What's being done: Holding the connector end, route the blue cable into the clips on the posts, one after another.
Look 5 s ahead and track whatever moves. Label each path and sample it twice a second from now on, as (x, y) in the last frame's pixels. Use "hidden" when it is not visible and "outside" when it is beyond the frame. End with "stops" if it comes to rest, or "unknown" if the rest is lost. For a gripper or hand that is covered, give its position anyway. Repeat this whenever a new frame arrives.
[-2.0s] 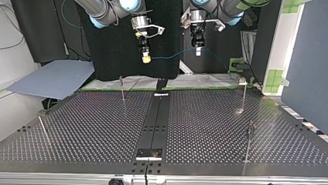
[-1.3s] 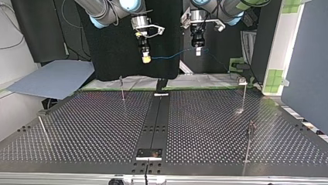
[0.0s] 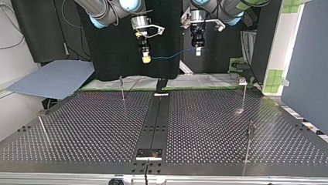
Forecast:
blue cable: (191, 50) (191, 50) (191, 50) (191, 50) (191, 50) (191, 49) (192, 47) (192, 46) (194, 46) (196, 50) (199, 53)
robot's left gripper: (197, 53) (197, 53) (197, 53) (197, 53) (197, 53) (197, 53) (197, 53) (199, 49) (199, 48) (201, 52) (206, 57)
robot's right gripper: (147, 59) (147, 59) (147, 59) (147, 59) (147, 59) (149, 55) (149, 53) (149, 53) (149, 53) (146, 58) (152, 66)

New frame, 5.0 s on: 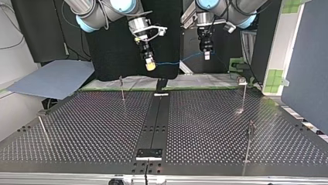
blue cable: (199, 53) (203, 61) (207, 66) (211, 76) (214, 86) (217, 93) (223, 102) (232, 110) (236, 116) stops
robot's left gripper: (206, 57) (212, 66) (219, 70) (226, 81) (236, 91) (244, 99) (257, 108) (271, 118) (275, 125) (273, 127) (276, 133)
robot's right gripper: (152, 66) (155, 71) (159, 76) (162, 85) (166, 88) (169, 97) (180, 101) (194, 109) (198, 110) (195, 111) (195, 115)

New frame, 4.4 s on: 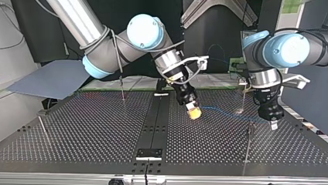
blue cable: (236, 117) (235, 117) (234, 118) (232, 124) (230, 127) (228, 129) (228, 130) (228, 129) (229, 129) stops
robot's left gripper: (274, 126) (276, 132) (277, 138) (272, 141) (268, 144) (269, 145) (271, 145) (273, 142) (262, 128) (257, 114) (262, 113)
robot's right gripper: (195, 111) (196, 114) (192, 117) (192, 119) (185, 129) (178, 131) (176, 132) (174, 133) stops

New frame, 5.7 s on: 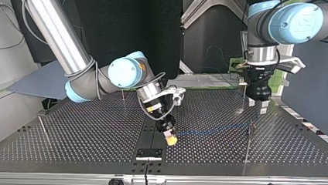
blue cable: (229, 125) (229, 126) (229, 126) (229, 126) (229, 126) (230, 126) (232, 126) (234, 127) (236, 127) stops
robot's left gripper: (257, 107) (250, 107) (253, 114) (256, 112) (255, 112) (247, 111) (241, 120) (233, 120) (232, 127) (232, 130) (232, 130)
robot's right gripper: (173, 136) (173, 136) (172, 135) (172, 136) (172, 136) (172, 135) (176, 134) (180, 134) stops

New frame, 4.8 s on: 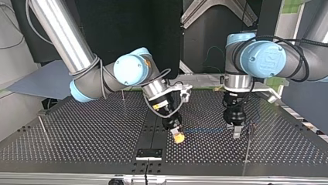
blue cable: (238, 128) (238, 128) (238, 127) (236, 124) (232, 119) (229, 116) (225, 111) (220, 107) (217, 109) (215, 110) (214, 108)
robot's left gripper: (232, 130) (234, 130) (234, 130) (219, 125) (211, 120) (203, 115) (193, 107) (184, 97) (173, 87) (169, 83) (165, 76)
robot's right gripper: (180, 134) (180, 134) (179, 134) (175, 126) (170, 117) (162, 111) (154, 104) (149, 95) (145, 86) (140, 78) (135, 73)

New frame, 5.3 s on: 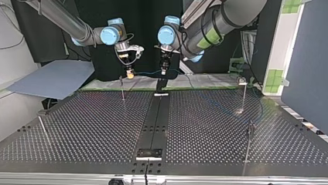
blue cable: (213, 105) (212, 106) (210, 107) (204, 112) (202, 107) (200, 106) (197, 110) (198, 108) (197, 109) stops
robot's left gripper: (163, 72) (161, 68) (154, 63) (142, 67) (138, 64) (132, 68) (131, 67) (129, 69) (131, 70) (130, 71) (130, 74)
robot's right gripper: (131, 74) (120, 69) (118, 65) (116, 66) (114, 67) (114, 66) (109, 66) (107, 67) (105, 69) (108, 71) (105, 73)

